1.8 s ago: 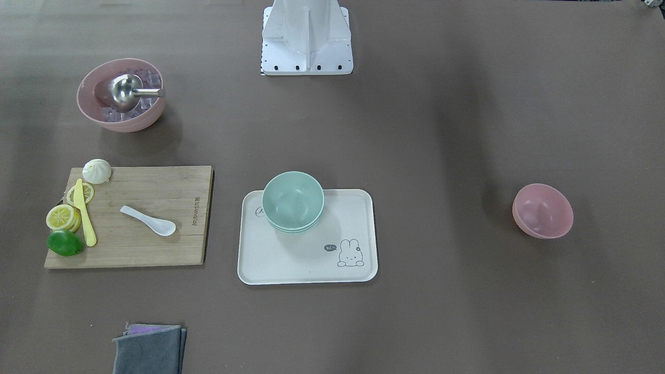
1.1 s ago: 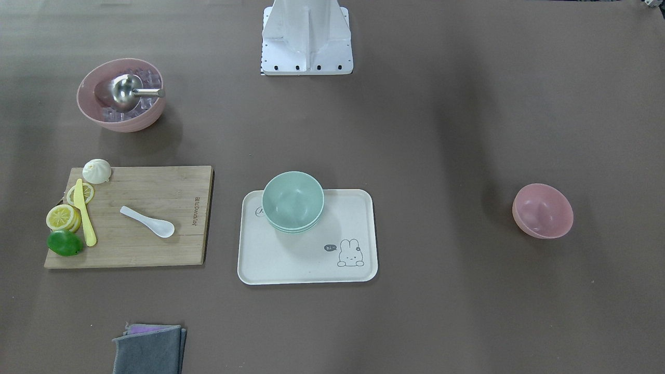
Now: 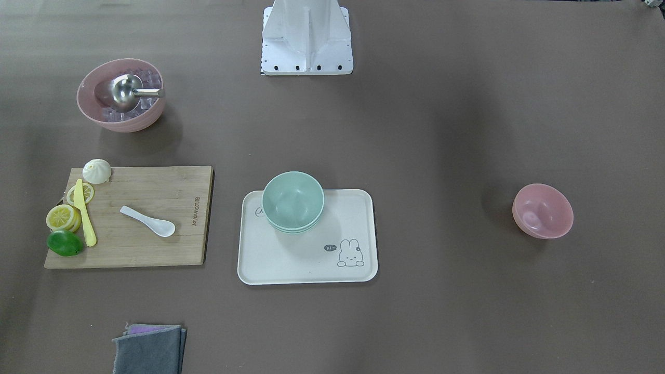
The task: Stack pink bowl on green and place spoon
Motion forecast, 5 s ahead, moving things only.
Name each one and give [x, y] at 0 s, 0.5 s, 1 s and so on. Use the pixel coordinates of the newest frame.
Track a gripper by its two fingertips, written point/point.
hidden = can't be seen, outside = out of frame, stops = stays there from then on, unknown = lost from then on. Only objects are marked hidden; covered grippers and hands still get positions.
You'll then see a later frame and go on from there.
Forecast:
small pink bowl: [542, 211] [542, 211] [542, 211] [542, 211] [542, 211] [542, 211] [540, 210] [523, 214] [495, 218] [415, 208] [335, 197]
robot's left gripper: outside outside outside [644, 213]/[607, 205] [601, 220]/[567, 213] [574, 218]/[564, 216] [569, 217]/[563, 215] [562, 216]/[561, 216] [522, 218]/[521, 218] [414, 189]/[413, 189] [339, 173]/[338, 174]
robot's right gripper: outside outside outside [13, 199]/outside stops

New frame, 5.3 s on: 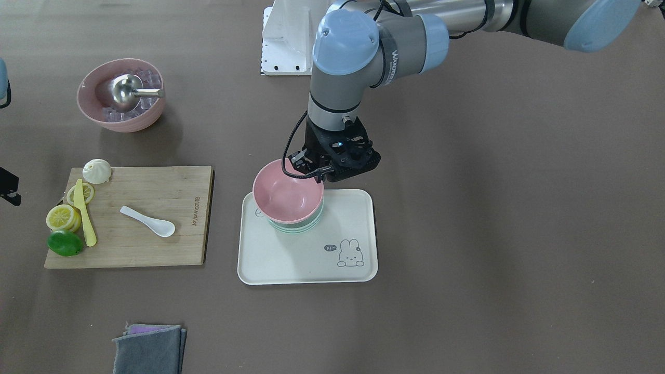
robot's left gripper: [321, 178]/[320, 179] [322, 184]/[320, 185] [321, 189]/[319, 190] [322, 191]/[321, 192] [325, 191]/[323, 192] [328, 190]/[323, 191] [359, 181]/[328, 184] [464, 178]/[425, 176] [622, 178]/[580, 167] outside/[661, 147] outside
robot's right gripper: [17, 202]/outside [17, 202]/outside [17, 202]/outside [17, 202]/outside [17, 202]/outside [18, 202]/outside [20, 202]/outside [46, 205]/outside [109, 211]/[61, 223] [146, 201]/[105, 223] [143, 202]/[112, 227]

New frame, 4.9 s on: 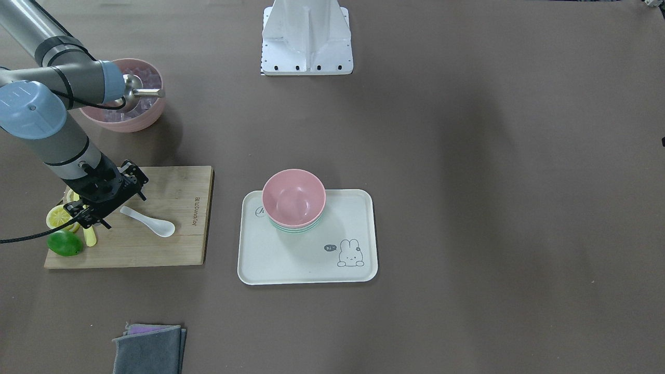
white soup spoon: [151, 221] [151, 221] [152, 220] [152, 220] [156, 220] [162, 220] [169, 221] [229, 201] [282, 184] [287, 186] [291, 188]
robot's left gripper: outside outside/[664, 143] outside/[664, 143] outside/[664, 143] outside/[664, 143] outside/[664, 143] outside stops
robot's right gripper: [143, 202]/[110, 227] [150, 201]/[125, 224] [147, 207]/[133, 219] [146, 209]/[132, 220] [142, 212]/[136, 218] [143, 215]/[137, 220] [166, 206]/[158, 211] [235, 175]/[227, 178] [287, 167]/[279, 169] [294, 173]/[286, 174] [305, 177]/[274, 183]

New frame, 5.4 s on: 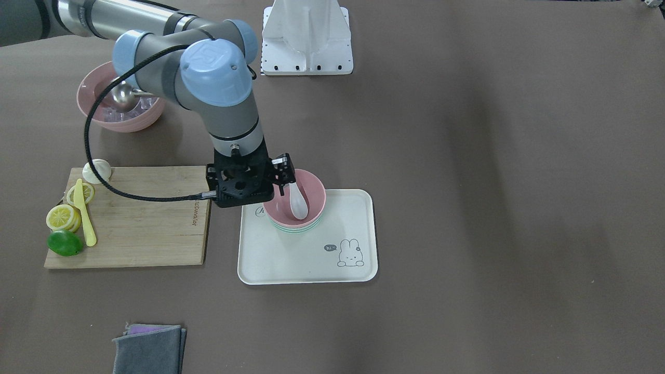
robot's right gripper: [280, 198]/[235, 204] [161, 236]/[109, 241] outside outside outside outside stops

